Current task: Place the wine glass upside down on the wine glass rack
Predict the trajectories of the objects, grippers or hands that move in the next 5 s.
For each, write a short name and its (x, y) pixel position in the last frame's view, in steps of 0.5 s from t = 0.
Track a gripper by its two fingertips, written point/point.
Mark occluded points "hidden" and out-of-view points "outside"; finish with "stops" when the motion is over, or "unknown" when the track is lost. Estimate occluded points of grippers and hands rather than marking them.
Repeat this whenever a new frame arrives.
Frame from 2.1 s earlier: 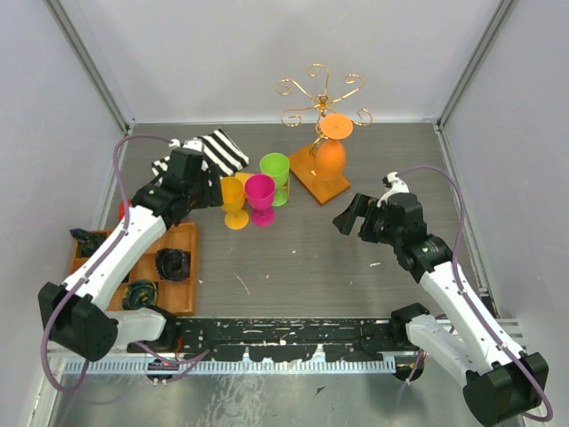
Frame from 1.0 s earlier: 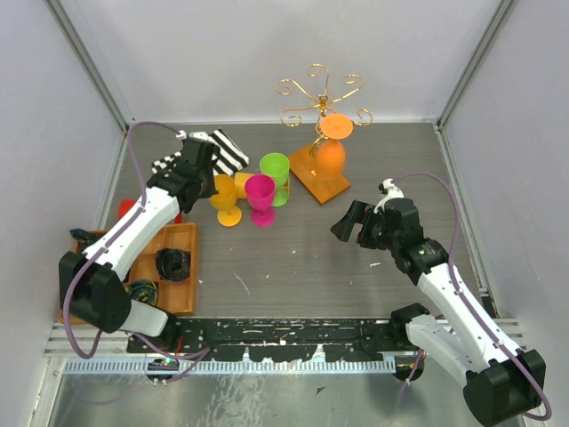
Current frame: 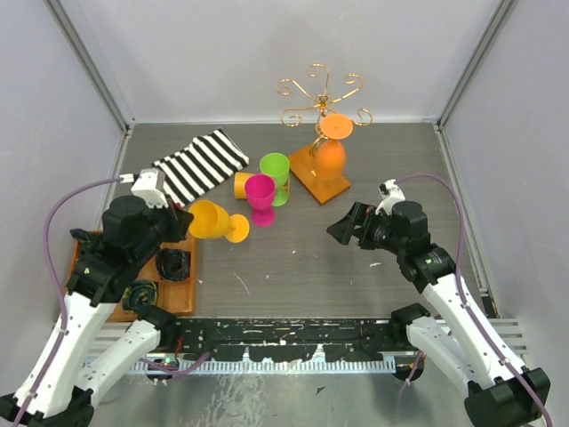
yellow wine glass: (213, 222) (246, 242) (275, 235) (289, 230) (291, 228) (292, 227) (294, 220) (298, 233) (303, 254) (307, 291) (311, 297)
robot's left gripper: (191, 214)/(191, 214) (224, 229)/(224, 229) (259, 222)/(259, 222) (269, 215)/(269, 215) (273, 214)/(273, 214) (273, 213)/(273, 213) (263, 209)/(277, 216) (228, 202)/(253, 218) (225, 204)/(249, 230) (265, 220)/(278, 250) (291, 234)/(296, 259)
robot's right gripper: (330, 229)/(353, 232) (329, 225)/(351, 229) (324, 229)/(337, 233) (319, 233)/(328, 236) (317, 231)/(321, 233) (317, 229)/(319, 230) (323, 225)/(323, 225) (345, 218)/(345, 218) (334, 228)/(334, 228) (328, 245)/(328, 245) (330, 246)/(330, 246)

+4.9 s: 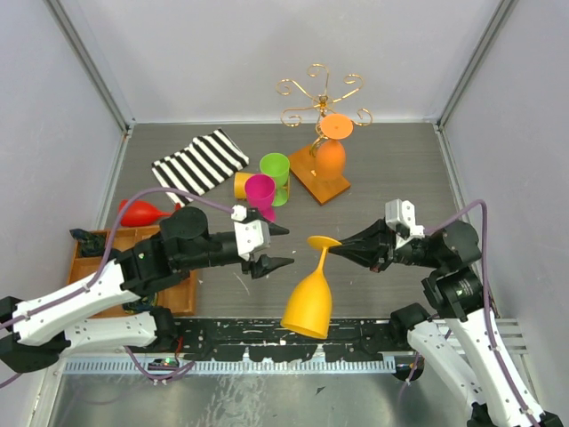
yellow wine glass: (310, 296) (316, 303) (321, 309) (324, 300) (324, 279) (324, 259) (327, 248) (330, 244) (329, 245) (326, 244) (325, 243)
robot's left gripper: (290, 234)/(295, 260) (310, 237)/(311, 259) (322, 251)/(322, 260) (320, 254)/(320, 254) (299, 224)/(299, 224) (307, 218)/(307, 218) (310, 206)/(310, 206) (317, 206)/(317, 206) (318, 206)/(318, 206) (315, 205)/(315, 205) (309, 204)/(309, 204)
robot's right gripper: (330, 246)/(330, 245) (328, 252)/(328, 251) (331, 257)/(331, 256) (330, 258)/(330, 245) (339, 231)/(350, 217) (328, 226)/(346, 215) (336, 229)/(347, 211) (331, 220)/(337, 207) (310, 224)/(313, 216) stops

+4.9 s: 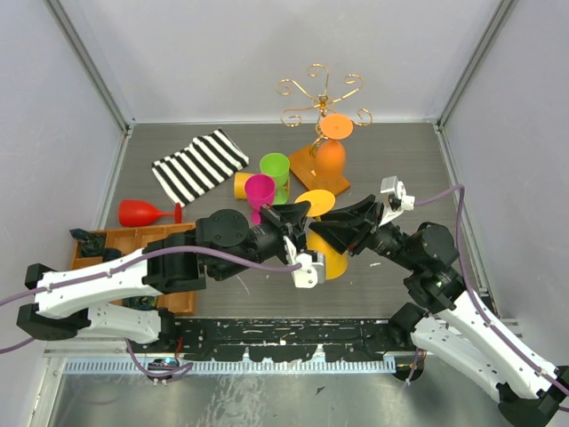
yellow wine glass: (325, 243) (322, 244) (320, 244) (323, 244) (335, 244) (346, 243) (350, 245) (351, 247) stops
robot's left gripper: (309, 204)/(309, 204) (309, 205)/(309, 205) (308, 200)/(308, 207) (298, 190)/(303, 212) (278, 183)/(293, 215) (265, 147)/(290, 172) (261, 113)/(291, 128) (272, 103)/(298, 112) (279, 114)/(301, 121) (280, 115)/(298, 122) (276, 111)/(293, 120)
robot's right gripper: (310, 223)/(314, 214) (311, 219)/(311, 217) (309, 219)/(310, 217) (313, 217)/(314, 215) (334, 209)/(336, 208) (344, 213)/(346, 212) (349, 216)/(351, 215) stops

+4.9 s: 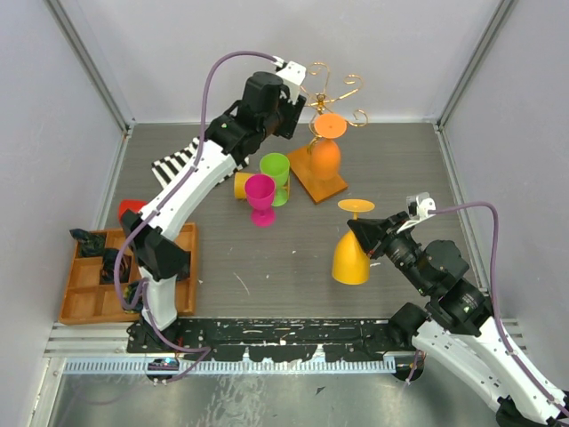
yellow wine glass: (352, 250) (352, 251) (356, 252) (361, 253) (366, 251) (371, 250) (371, 250) (371, 249) (369, 241) (369, 228) (386, 199)
gold wire rack with wooden base: (319, 138) (320, 139) (328, 141) stops
robot's left gripper: (276, 111)/(293, 119) (278, 110)/(292, 120) (287, 110)/(300, 122) (292, 104)/(305, 116) (293, 101)/(306, 113) (292, 101)/(305, 112) (286, 101)/(302, 114) (282, 109)/(300, 124) (270, 100)/(292, 117) (249, 118)/(275, 129) (238, 133)/(265, 143)
robot's right gripper: (350, 220)/(352, 219) (351, 221)/(353, 220) (357, 222)/(359, 221) (360, 224)/(362, 223) (366, 223)/(368, 222) (373, 221)/(375, 220) (373, 220)/(375, 220) (374, 219)/(376, 219) (373, 214)/(376, 214) (375, 200)/(377, 201) (399, 174)/(401, 174)

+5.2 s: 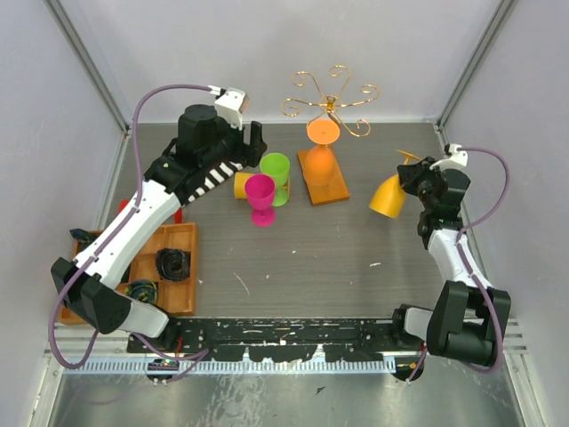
yellow wine glass: (392, 189) (390, 169) (387, 156) (386, 152) (377, 150) (367, 148) (361, 150) (353, 150) (350, 151) stops
robot's left gripper: (238, 135)/(265, 145) (237, 134)/(265, 144) (237, 135)/(264, 144) (251, 102)/(275, 102) (259, 101)/(282, 100) (263, 104)/(287, 104) (266, 102)/(289, 103) stops
robot's right gripper: (401, 167)/(403, 167) (394, 147)/(396, 146) (389, 130)/(391, 129) (389, 127)/(390, 126) (380, 127)/(381, 126) (368, 126)/(369, 125) (361, 127)/(362, 126) (351, 127)/(352, 126) (346, 130)/(347, 129) (345, 132)/(346, 130) (349, 133)/(350, 132)

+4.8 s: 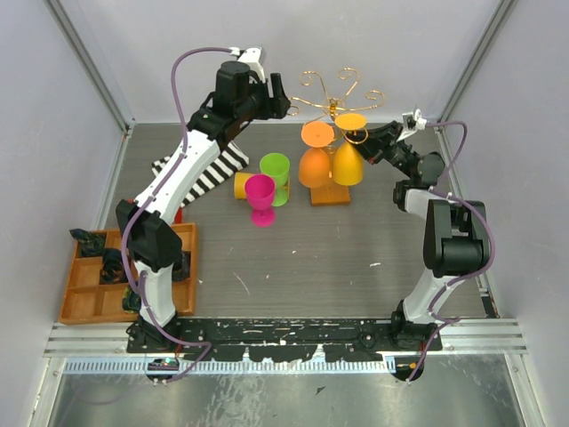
yellow wine glass: (349, 156) (353, 155) (356, 151) (356, 151) (354, 155) (354, 159) (353, 161) (352, 166) (359, 165) (359, 159) (357, 153)
robot's right gripper: (346, 134)/(347, 132) (352, 132)/(353, 131) (356, 129)/(357, 127) (352, 129)/(353, 127) (351, 134)/(351, 132) (349, 139)/(350, 138) (349, 141)/(350, 140) (349, 147)/(350, 146) (360, 143)/(361, 142) (360, 136)/(362, 134) (357, 139)/(363, 131)

